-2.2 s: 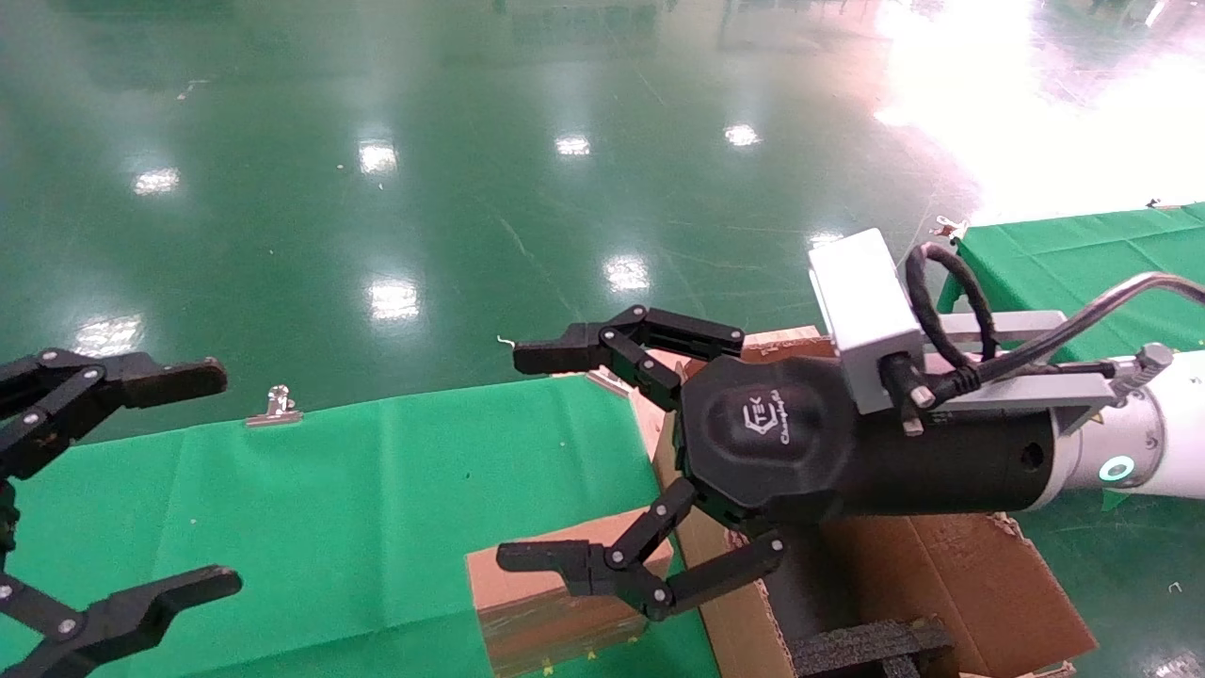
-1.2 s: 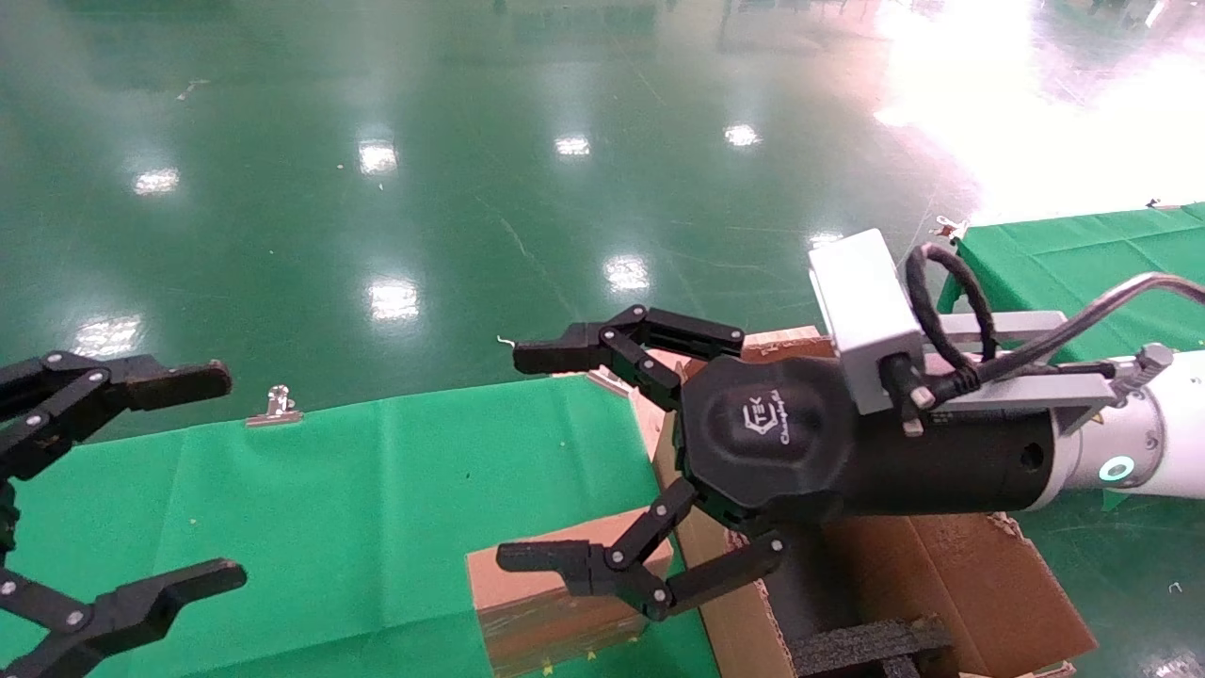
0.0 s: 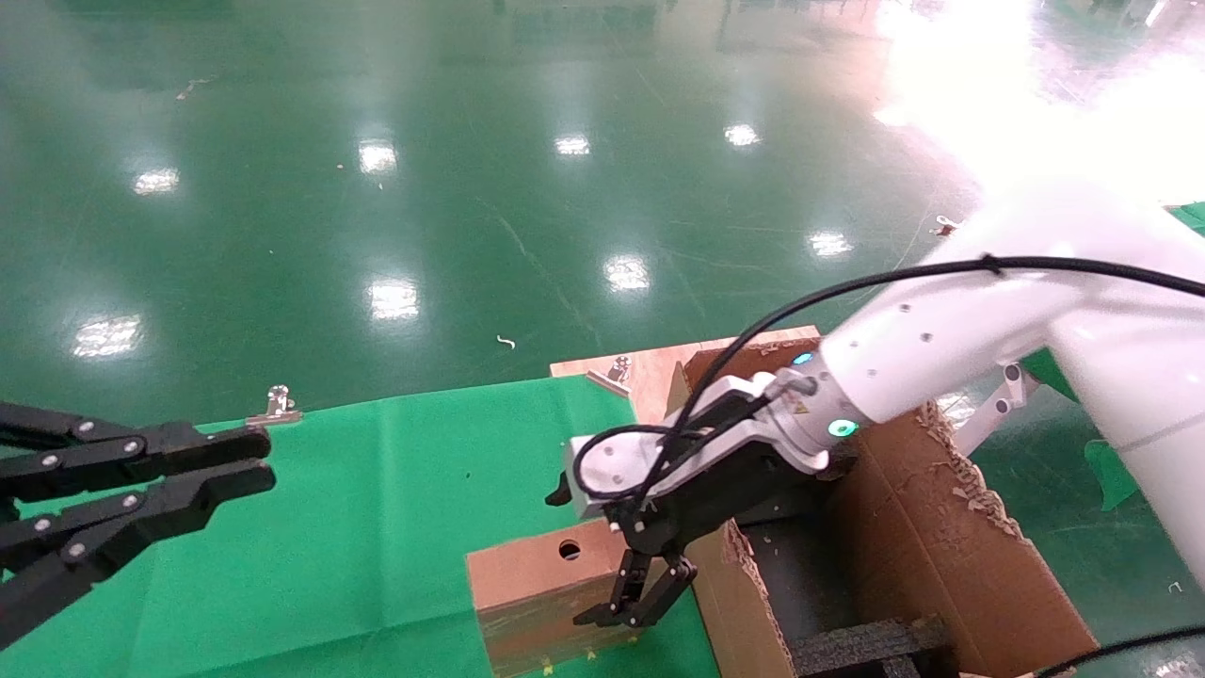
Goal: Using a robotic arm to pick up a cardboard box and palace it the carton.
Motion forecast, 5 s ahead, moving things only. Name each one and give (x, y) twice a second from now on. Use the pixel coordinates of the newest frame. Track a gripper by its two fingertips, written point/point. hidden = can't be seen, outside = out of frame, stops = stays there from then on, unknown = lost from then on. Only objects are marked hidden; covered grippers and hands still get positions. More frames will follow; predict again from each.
small cardboard box with hole: (569, 591) (569, 591) (569, 591) (570, 595) (586, 588) (638, 475) (689, 362) (828, 358) (924, 471) (906, 458) (949, 488)
robot's left gripper: (130, 508)/(126, 466) (130, 492)/(129, 480) (129, 507)/(125, 466) (117, 548)/(108, 436) (92, 590)/(82, 414) (83, 602)/(74, 409) stops
robot's right gripper: (584, 611)/(558, 517) (620, 611)/(584, 527) (625, 611)/(588, 531) (617, 606)/(588, 543) (604, 590)/(590, 558) (587, 458)/(578, 433) (660, 317)/(653, 290) (888, 360)/(885, 334) (957, 453)/(953, 427) (946, 440)/(951, 421) (968, 459)/(980, 449)

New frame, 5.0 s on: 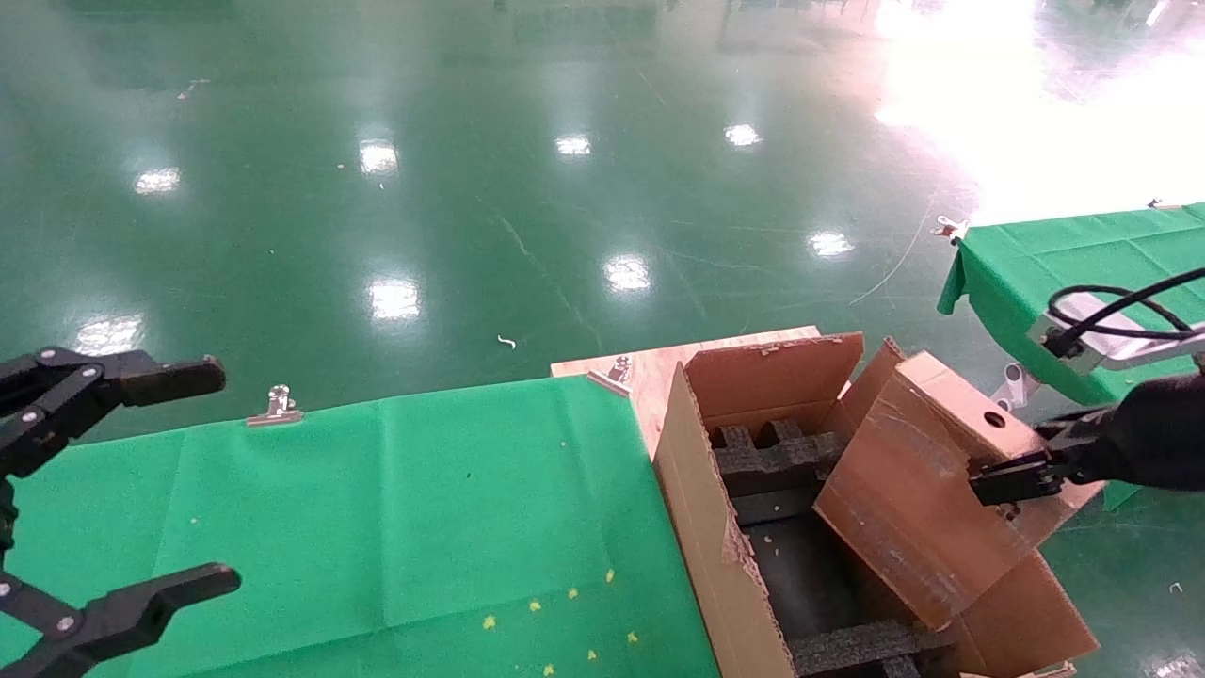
small cardboard box with hole: (949, 488) (951, 492) (932, 508) (943, 502) (934, 493) (926, 486) (921, 474) (900, 500) (893, 522) (889, 542) (889, 546)
large open carton with foam: (853, 533) (853, 533) (853, 533) (853, 533) (854, 533) (865, 530) (885, 527) (856, 533) stops
robot's right gripper: (968, 459)/(980, 449) (966, 462)/(979, 454) (942, 491)/(956, 484) (953, 474)/(967, 468) (944, 460)/(959, 454) (945, 448)/(960, 444) (928, 444)/(944, 441) (913, 476)/(928, 473) (897, 514)/(911, 511) (892, 546)/(906, 544) (892, 550)/(906, 547)

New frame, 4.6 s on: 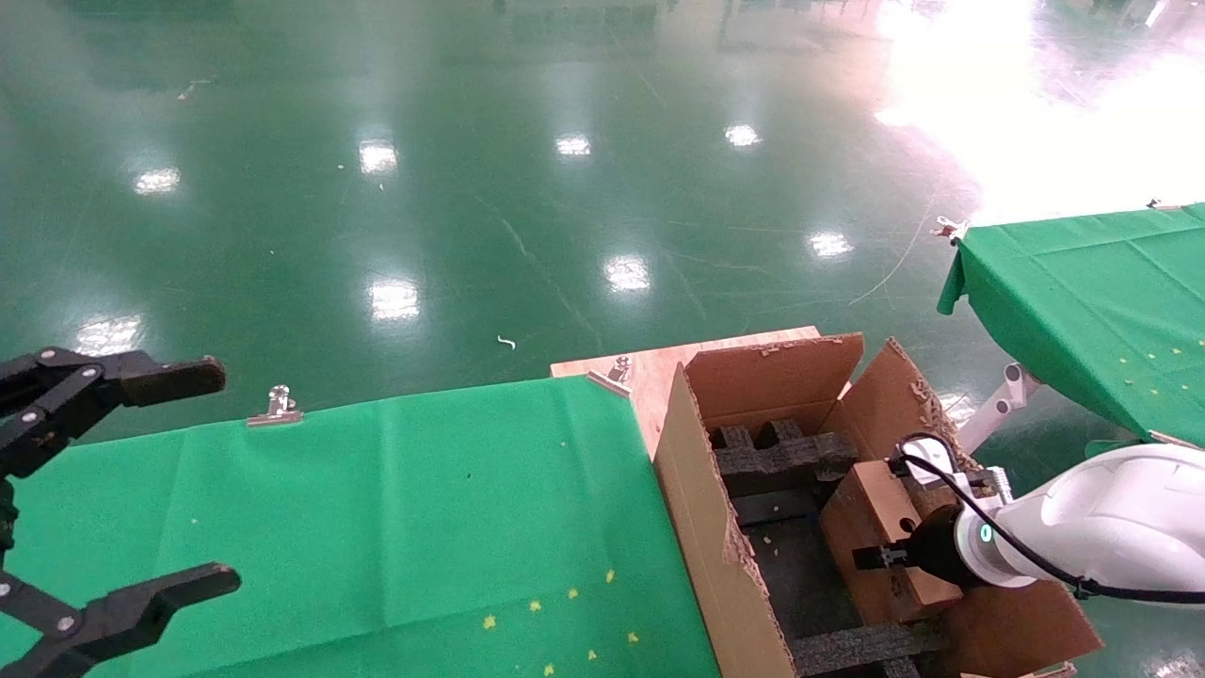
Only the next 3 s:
small cardboard box with hole: (889, 546) (889, 546) (868, 554) (855, 559) stops
robot's right gripper: (893, 549)/(906, 546) (892, 549)/(907, 546) (891, 540)/(924, 534) (823, 433)/(877, 424) (719, 348)/(780, 345) (675, 366)/(735, 359) (596, 418)/(651, 390)

